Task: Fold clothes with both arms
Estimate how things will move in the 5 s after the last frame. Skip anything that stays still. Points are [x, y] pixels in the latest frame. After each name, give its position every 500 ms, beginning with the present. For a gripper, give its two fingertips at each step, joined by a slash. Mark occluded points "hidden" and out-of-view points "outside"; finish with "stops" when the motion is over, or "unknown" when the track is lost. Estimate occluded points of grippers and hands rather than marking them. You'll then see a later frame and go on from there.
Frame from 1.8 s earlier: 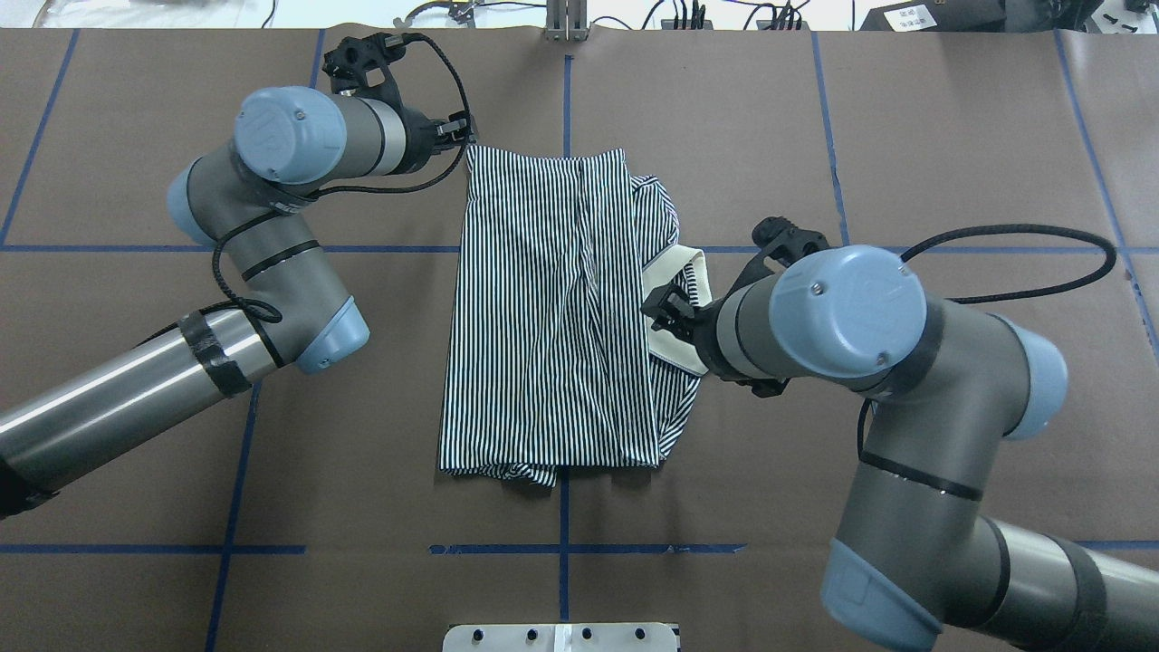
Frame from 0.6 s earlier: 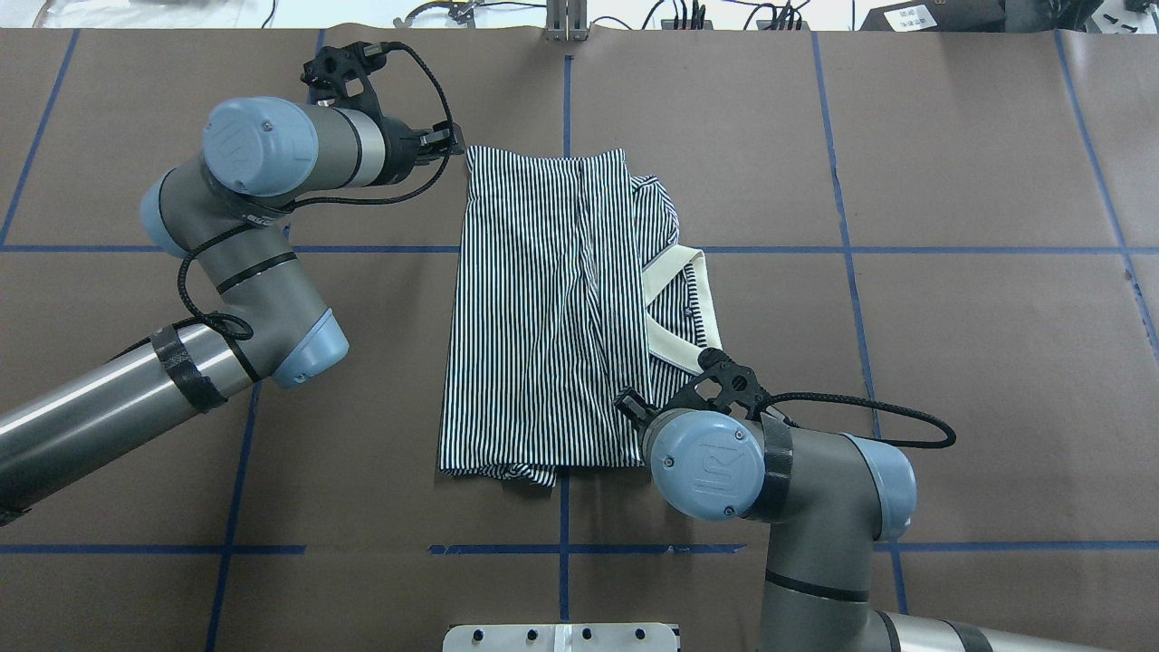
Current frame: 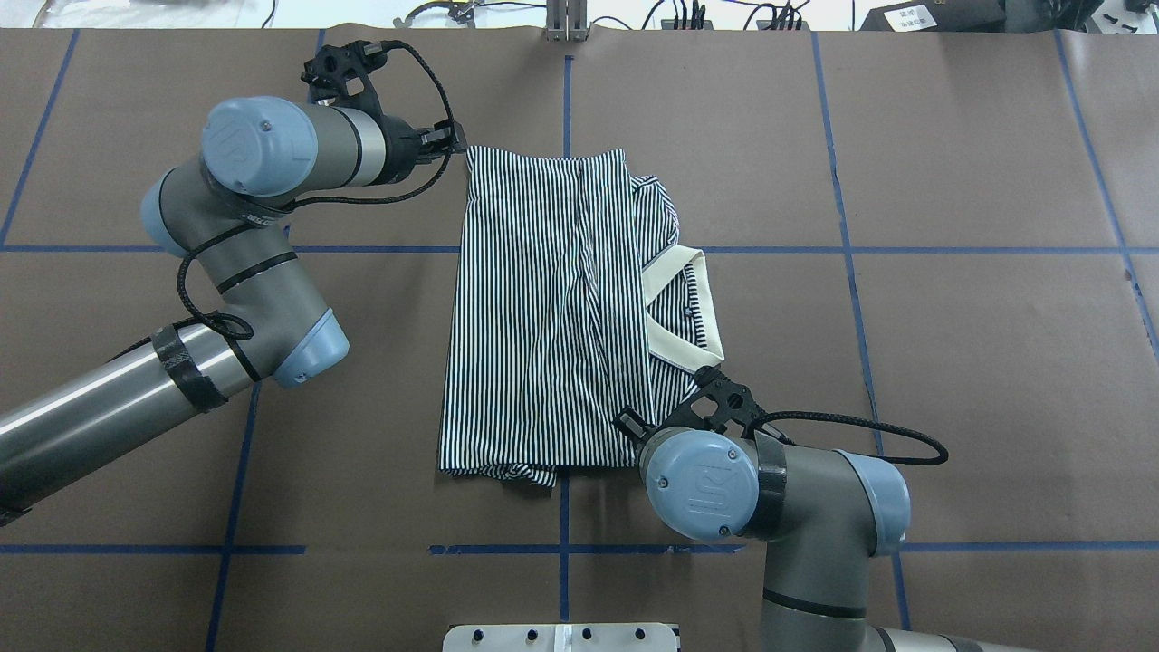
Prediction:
striped shirt with white collar: [567, 317] [567, 317] [567, 317] [567, 317] [567, 317] [567, 317] [567, 317] [570, 320] [578, 317] [588, 308] [597, 298]
robot's left gripper: [430, 153]/[462, 143] [431, 153]/[463, 142] [435, 157]/[467, 145] [437, 305]/[470, 288] [420, 432]/[454, 415] [427, 458]/[459, 443] [440, 469]/[459, 461] [462, 463]/[463, 463] [459, 460]/[460, 459] [462, 409]/[463, 408] [467, 264]/[468, 264]
robot's right gripper: [637, 431]/[680, 469] [649, 448]/[664, 461] [649, 450]/[651, 452] [648, 447]/[650, 449] [650, 447]/[652, 449] [651, 447]/[653, 449] [651, 446]/[653, 448] [653, 447]/[655, 449] [673, 479]/[675, 481] [689, 394]/[691, 396] [675, 254]/[677, 256]

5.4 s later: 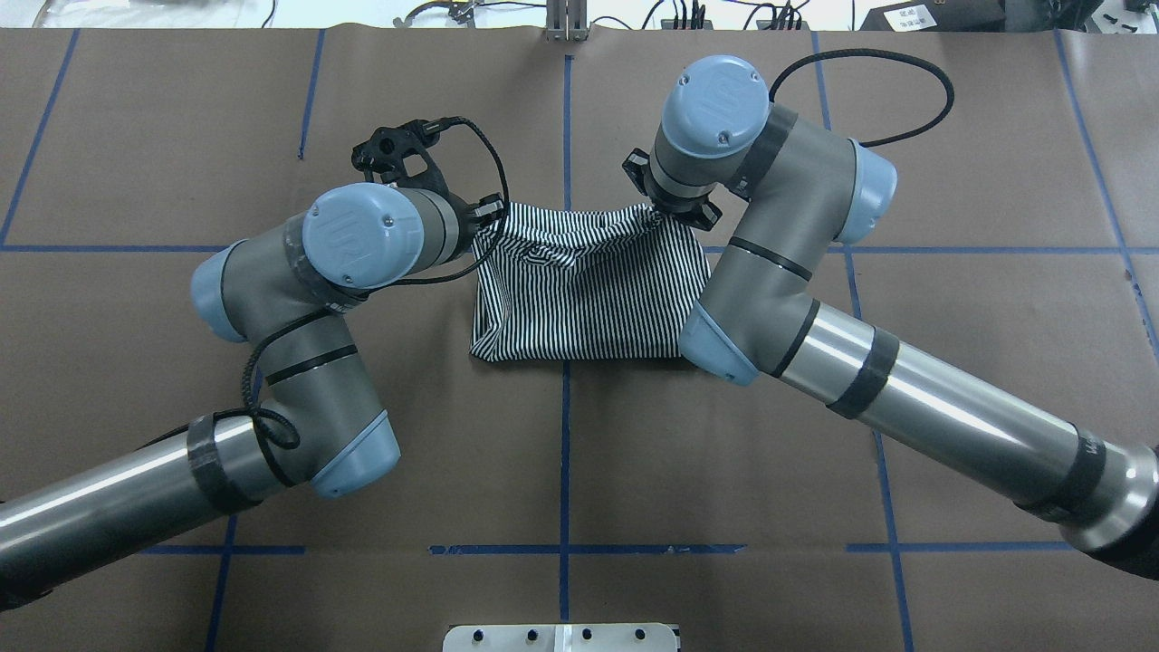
striped shirt with white collar: [592, 286] [594, 259] stops
robot's left gripper: [474, 219]/[475, 219] [455, 143]/[474, 140] [415, 142]/[468, 133] [275, 114]/[327, 119] outside/[33, 81] outside outside outside outside outside outside
robot's right gripper: [661, 209]/[663, 210] [655, 154]/[674, 165] [663, 102]/[719, 131] [808, 84]/[870, 107] [1083, 77]/[1153, 79] outside outside outside outside outside outside

